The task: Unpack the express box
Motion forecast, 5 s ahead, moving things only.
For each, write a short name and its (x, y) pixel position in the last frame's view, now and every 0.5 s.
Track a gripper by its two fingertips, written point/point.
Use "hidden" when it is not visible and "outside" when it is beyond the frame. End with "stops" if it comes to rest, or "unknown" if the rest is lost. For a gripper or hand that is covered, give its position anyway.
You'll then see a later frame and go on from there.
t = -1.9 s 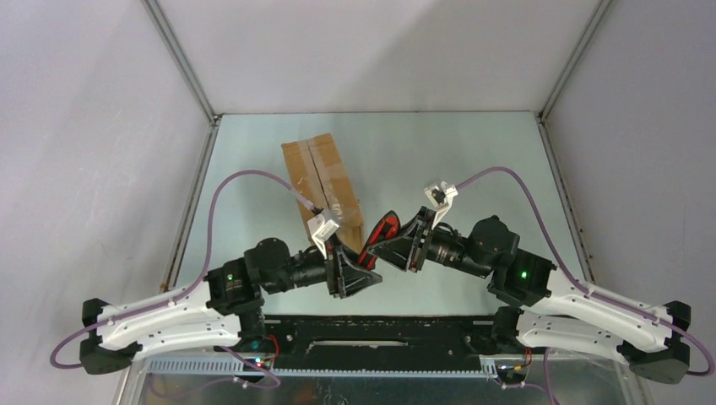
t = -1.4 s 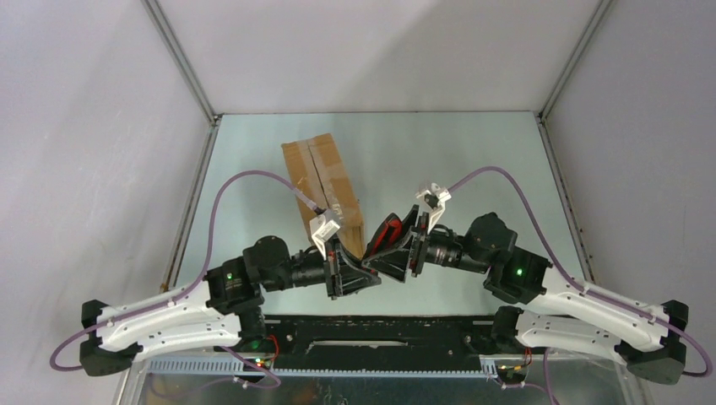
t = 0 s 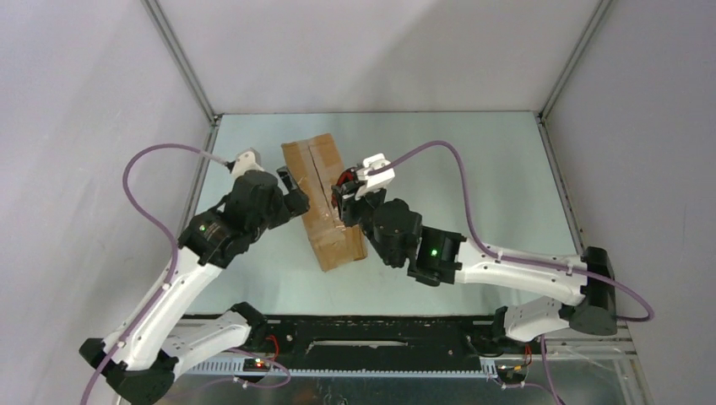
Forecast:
red and black utility knife: (343, 188) (341, 187) (337, 185) (333, 187) (332, 190) (330, 195) stops
robot's left gripper: (274, 211)/(305, 197) (286, 198)/(316, 184) (290, 195)/(320, 182) (295, 199)/(322, 186) stops
robot's right gripper: (335, 184)/(344, 181) (334, 180)/(343, 177) (331, 179)/(339, 176) (328, 181)/(336, 178) (324, 185)/(333, 182) (325, 193)/(333, 190) (326, 200)/(334, 196) (328, 203)/(336, 199) (328, 202)/(336, 198) (330, 208)/(338, 204) (331, 209)/(339, 205)

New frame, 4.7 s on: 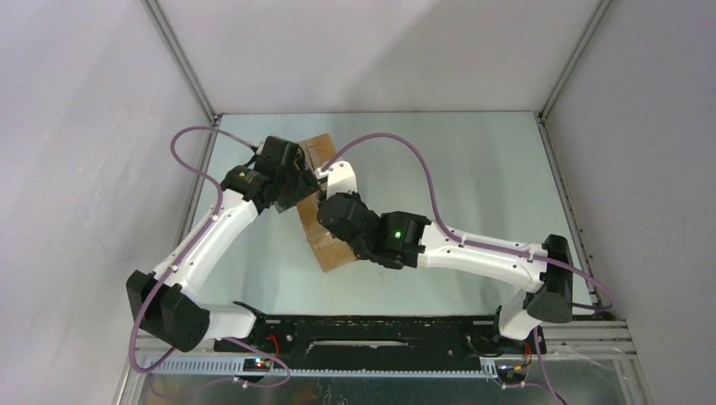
red and black utility knife: (327, 199) (327, 200) (328, 200) (330, 200) (331, 205) (335, 208) (338, 210) (340, 211) (340, 209) (344, 210) (349, 213)
robot's right gripper: (330, 209)/(338, 205) (332, 210)/(340, 206) (333, 213)/(342, 210) (337, 213)/(345, 210) (339, 222)/(346, 219) (345, 226)/(353, 223) (349, 230)/(357, 227) (350, 234)/(357, 231) (352, 233)/(358, 230) (357, 233)/(363, 230) (362, 236)/(368, 232)

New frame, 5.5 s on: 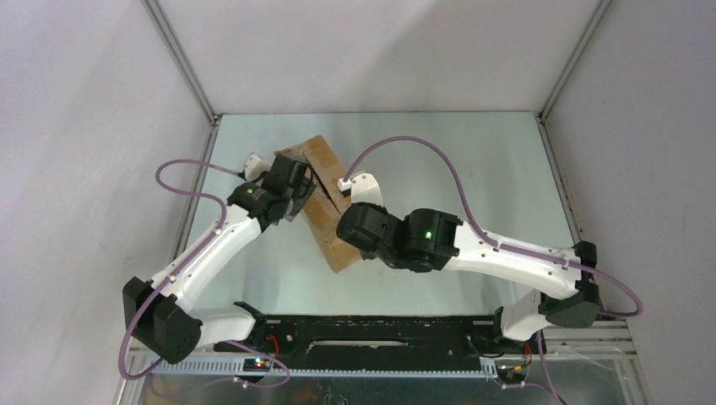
red and black utility knife: (349, 213) (346, 211) (350, 210) (355, 213) (357, 213) (352, 211) (357, 205) (372, 198) (372, 218) (372, 234) (368, 225)
robot's left gripper: (297, 204)/(309, 186) (296, 203)/(308, 185) (297, 203)/(310, 185) (298, 203)/(310, 185) (298, 202)/(310, 184) (295, 198)/(306, 181) (292, 201)/(308, 179) (283, 202)/(311, 184) (324, 193)/(346, 207) (348, 210)/(359, 231) (348, 196)/(364, 207)
robot's right gripper: (362, 236)/(368, 232) (358, 235)/(364, 232) (363, 234)/(369, 231) (368, 236)/(374, 233) (365, 235)/(371, 232) (355, 234)/(361, 232) (361, 229)/(368, 226) (373, 208)/(379, 205) (380, 227)/(383, 222) (378, 248)/(380, 243) (373, 237)/(376, 232)

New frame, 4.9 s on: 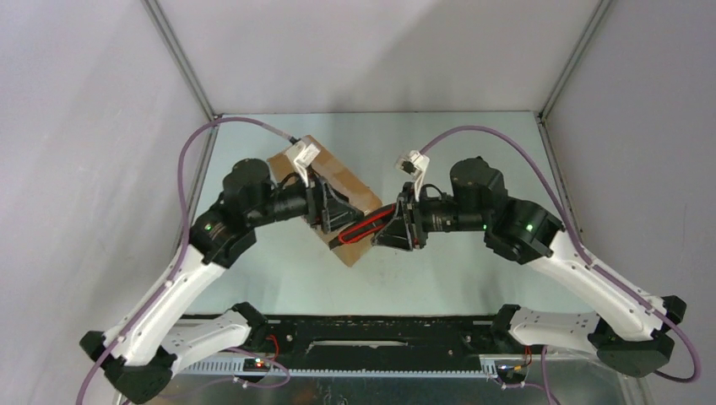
brown cardboard box: (327, 200) (327, 200) (327, 200) (327, 200) (327, 200) (327, 200) (327, 200) (327, 200) (327, 200) (327, 200) (362, 209)
red and black utility knife: (367, 226) (373, 222) (377, 219) (381, 221) (393, 207) (397, 196) (399, 192) (415, 186) (376, 231) (337, 257) (364, 246)
robot's left gripper: (349, 199)/(363, 212) (350, 198)/(361, 214) (361, 219)/(366, 238) (364, 234)/(364, 235) (377, 226)/(377, 226) (383, 215)/(383, 215) (385, 211)/(385, 211) (371, 201)/(385, 208) (249, 153)/(275, 131) (256, 175)/(273, 156) (280, 219)/(293, 198)
robot's right gripper: (373, 238)/(375, 234) (379, 232)/(381, 228) (382, 233)/(383, 229) (385, 234)/(394, 214) (376, 224)/(388, 212) (379, 194)/(384, 189) (372, 192)/(378, 187) (391, 184)/(395, 183) (359, 232)/(364, 230) (323, 261)/(330, 257) (338, 243)/(345, 241)

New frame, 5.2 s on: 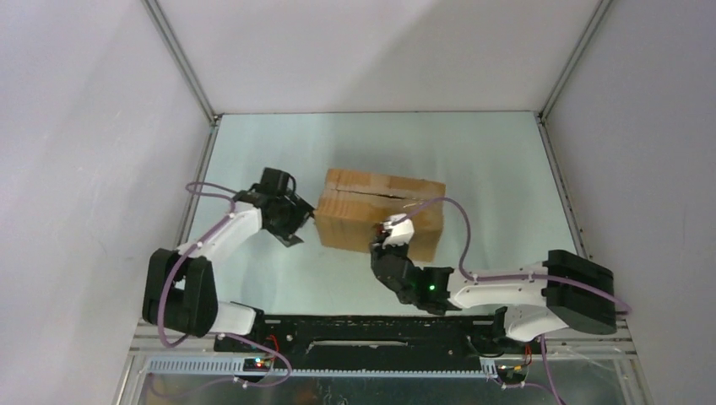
brown cardboard box: (380, 214) (397, 212) (397, 213) (389, 224) (385, 227) (386, 228) (386, 228) (386, 228) stops
red and black utility knife: (379, 239) (425, 242) (451, 225) (428, 188) (420, 181) (426, 174) (425, 174) (415, 181) (396, 192) (393, 203) (391, 214)
robot's left gripper: (302, 239)/(317, 219) (299, 173)/(321, 155) (332, 210)/(353, 199) (344, 255)/(365, 244) (323, 242)/(348, 231) (327, 191)/(358, 184) (340, 190)/(372, 184) (342, 195)/(374, 189) stops
robot's right gripper: (371, 242)/(378, 241) (417, 243)/(424, 244) (443, 228)/(449, 231) (414, 196)/(420, 197) (407, 196)/(413, 196) (428, 166)/(435, 165) (412, 175)/(420, 174) (405, 179)/(413, 178) (383, 190)/(391, 188) (382, 196)/(390, 194) (382, 203)/(390, 201)

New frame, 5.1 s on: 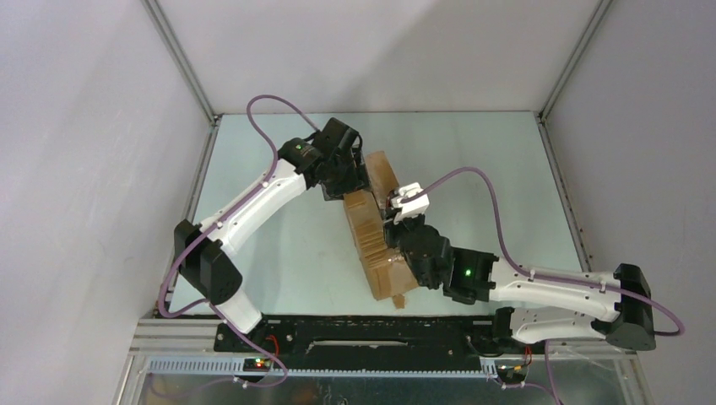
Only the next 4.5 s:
red and black utility knife: (390, 217) (397, 224) (402, 231) (408, 237) (410, 238) (417, 237) stops
robot's left gripper: (346, 196)/(368, 189) (342, 199)/(364, 189) (342, 199)/(363, 189) (341, 200)/(362, 189) (342, 200)/(362, 188) (341, 200)/(361, 188) (341, 199)/(360, 187) (340, 199)/(359, 186) (339, 199)/(358, 186) (335, 198)/(353, 185)
robot's right gripper: (382, 208)/(390, 206) (387, 219)/(395, 216) (393, 229)/(401, 226) (398, 235)/(406, 232) (402, 237)/(410, 235) (405, 238)/(413, 236) (410, 239)/(417, 236) (406, 241)/(414, 239) (416, 240)/(424, 238) (405, 241)/(413, 239)

